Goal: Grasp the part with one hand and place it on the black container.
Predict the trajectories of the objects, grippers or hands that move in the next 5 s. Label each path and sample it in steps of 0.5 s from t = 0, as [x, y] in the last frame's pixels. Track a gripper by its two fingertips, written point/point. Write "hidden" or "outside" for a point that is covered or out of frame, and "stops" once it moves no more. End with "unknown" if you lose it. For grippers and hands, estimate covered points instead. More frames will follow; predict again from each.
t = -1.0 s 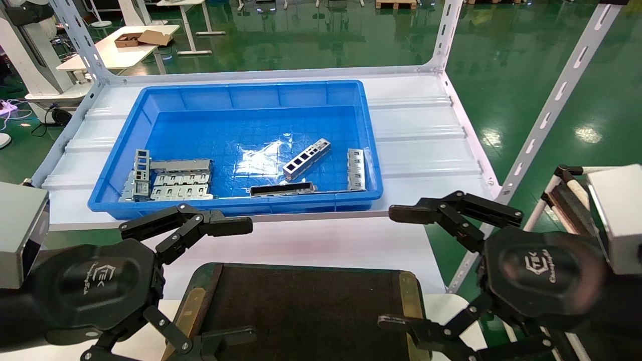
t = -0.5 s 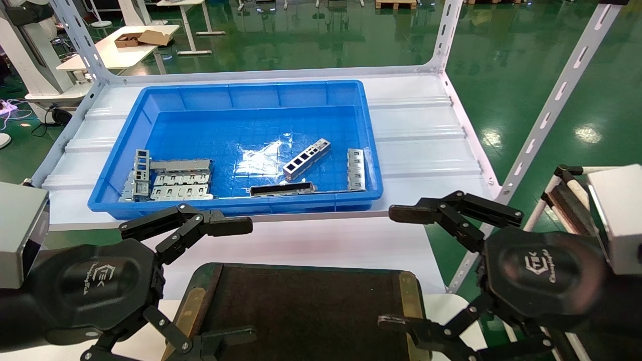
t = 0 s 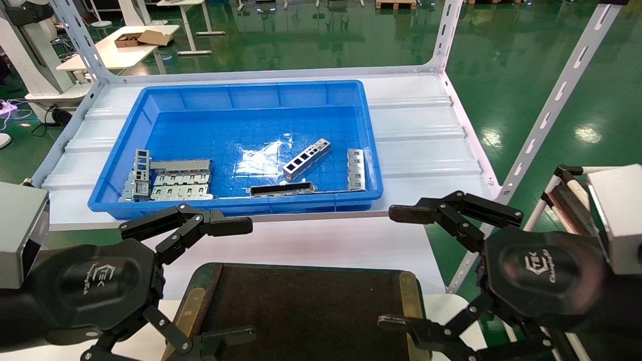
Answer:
perforated silver metal part: [307, 159] [307, 159] [307, 159] [307, 159] [307, 159] [307, 160] [308, 160] [329, 125] [344, 154] [346, 267] [332, 318]
robot's left gripper: [241, 324]/[240, 235] [271, 259]/[257, 195] [305, 188]/[283, 150] [319, 163]/[294, 136] [317, 166]/[292, 144] [312, 170]/[293, 154] [307, 167]/[298, 160] [320, 135]/[315, 130] [337, 155]/[332, 147] [335, 280]/[331, 272] [330, 320]/[324, 316]
robot's right gripper: [388, 319]/[389, 209] [388, 319]/[389, 209] [388, 319]/[389, 209] [388, 319]/[389, 209] [386, 316]/[387, 210] [376, 299]/[378, 220] [368, 273]/[369, 240] [366, 260]/[367, 252] stops

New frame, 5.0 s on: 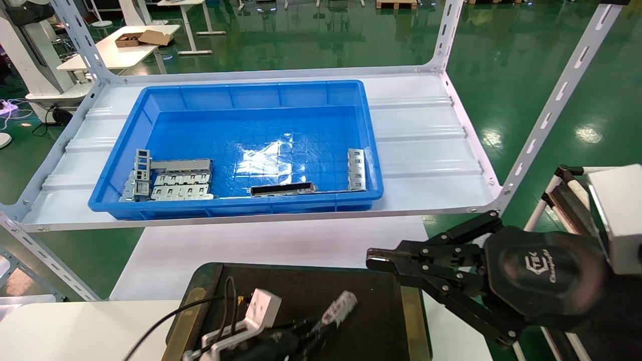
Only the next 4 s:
perforated silver metal part: [332, 318] [330, 285] [327, 290] [325, 293] [327, 295] [328, 297] stops
robot's left gripper: [330, 320]/[324, 316] [331, 293]/[325, 292] [329, 296]/[323, 297] [325, 303]/[318, 303] [329, 302]/[321, 303] [341, 288]/[325, 286] [337, 301]/[311, 284] [320, 320]/[296, 285] [301, 324]/[283, 274]
robot's right gripper: [366, 258]/[367, 253] [366, 258]/[367, 253] [366, 258]/[366, 253] [366, 258]/[367, 253] [366, 262]/[367, 249] [370, 283]/[372, 232] [380, 307]/[382, 215] [387, 318]/[388, 209] [388, 319]/[389, 209]

